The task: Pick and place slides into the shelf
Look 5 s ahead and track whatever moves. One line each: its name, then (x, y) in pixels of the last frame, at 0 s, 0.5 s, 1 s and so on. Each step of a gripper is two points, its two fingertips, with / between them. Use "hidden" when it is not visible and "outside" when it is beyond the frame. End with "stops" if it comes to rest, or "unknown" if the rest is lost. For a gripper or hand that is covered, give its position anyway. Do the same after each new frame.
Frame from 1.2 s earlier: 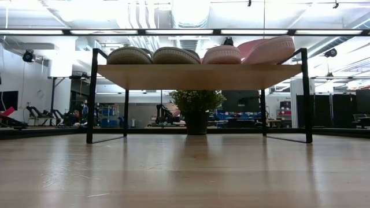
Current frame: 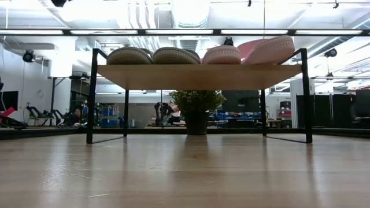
robot's left gripper: outside outside (74, 22)/(74, 22) (81, 39)/(81, 39) (85, 47)/(85, 47) (84, 51)/(84, 51) (84, 54)/(84, 54) stops
robot's right gripper: outside outside outside outside outside outside outside outside outside outside (296, 26)/(296, 26)

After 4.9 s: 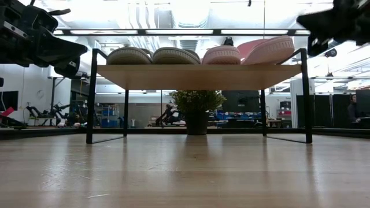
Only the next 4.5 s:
robot's right gripper: (298, 18)/(298, 18) (294, 30)/(294, 30) (292, 46)/(292, 46) stops

